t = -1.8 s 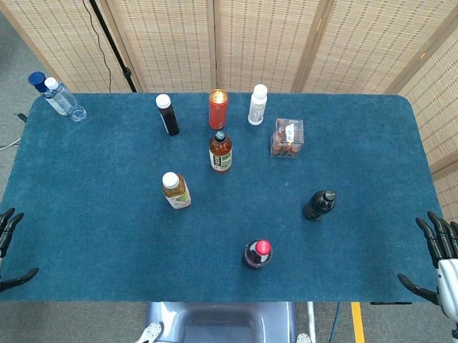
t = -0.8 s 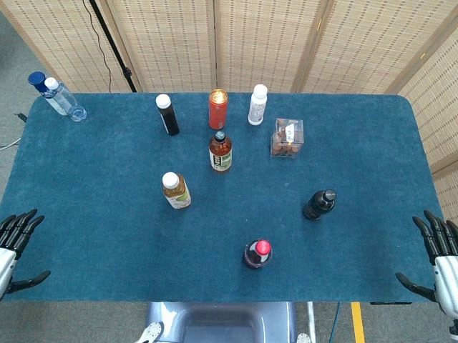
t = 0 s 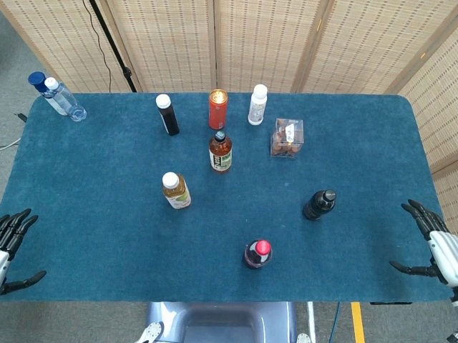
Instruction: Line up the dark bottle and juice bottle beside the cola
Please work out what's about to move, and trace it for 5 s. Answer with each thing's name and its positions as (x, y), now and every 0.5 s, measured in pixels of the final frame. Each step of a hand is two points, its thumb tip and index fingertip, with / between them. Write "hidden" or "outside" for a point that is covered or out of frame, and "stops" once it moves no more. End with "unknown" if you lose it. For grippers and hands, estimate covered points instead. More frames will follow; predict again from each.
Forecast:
dark bottle with black cap: (319, 204) (319, 204) (319, 204) (319, 204) (320, 207) (317, 223) (303, 253) (288, 255) (282, 253) (277, 254) (280, 256)
right robot hand: (391, 262)/(402, 205) (372, 246)/(381, 191) (342, 237)/(346, 184) (316, 226)/(319, 179) (311, 216)/(319, 187) (309, 232)/(311, 210) (298, 267)/(293, 245) (282, 268)/(276, 247) (277, 266)/(271, 244) (272, 268)/(266, 246) (274, 269)/(266, 247)

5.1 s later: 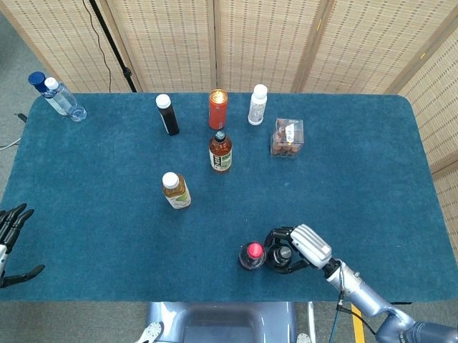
dark bottle with black cap: (281, 256) (283, 249) (288, 252) stops
left robot hand: (44, 266)/(33, 211) (44, 267)/(33, 211) (43, 267)/(32, 212) (42, 267)/(32, 212) (41, 267)/(30, 212) (41, 267)/(29, 211) (53, 252)/(43, 196) (92, 227)/(86, 174) (139, 216)/(135, 166) (175, 210)/(170, 165) (187, 208)/(190, 183)
right robot hand: (275, 269)/(266, 247) (280, 262)/(265, 225) (283, 264)/(270, 226) (283, 275)/(269, 230) (283, 278)/(269, 228) (290, 272)/(278, 219) (348, 254)/(344, 203) (387, 231)/(384, 197) (393, 227)/(407, 185) (392, 229)/(409, 183) (392, 229)/(410, 183)

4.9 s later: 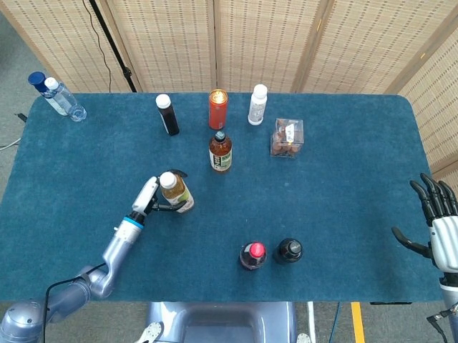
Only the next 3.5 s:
juice bottle with white cap: (177, 193) (186, 224) (201, 255) (216, 259) (221, 262) (219, 262) (215, 261) (215, 261)
left robot hand: (186, 202)/(187, 176) (193, 235)/(200, 212) (207, 269)/(218, 247) (221, 273)/(233, 252) (225, 277)/(242, 245) (220, 277)/(238, 227) (180, 251)/(188, 199) (88, 251)/(75, 198)
right robot hand: (393, 229)/(411, 182) (391, 230)/(408, 184) (392, 230)/(410, 183) (393, 229)/(411, 182) (394, 229)/(413, 182) (393, 229)/(411, 183) (394, 236)/(407, 189) (393, 243)/(406, 194)

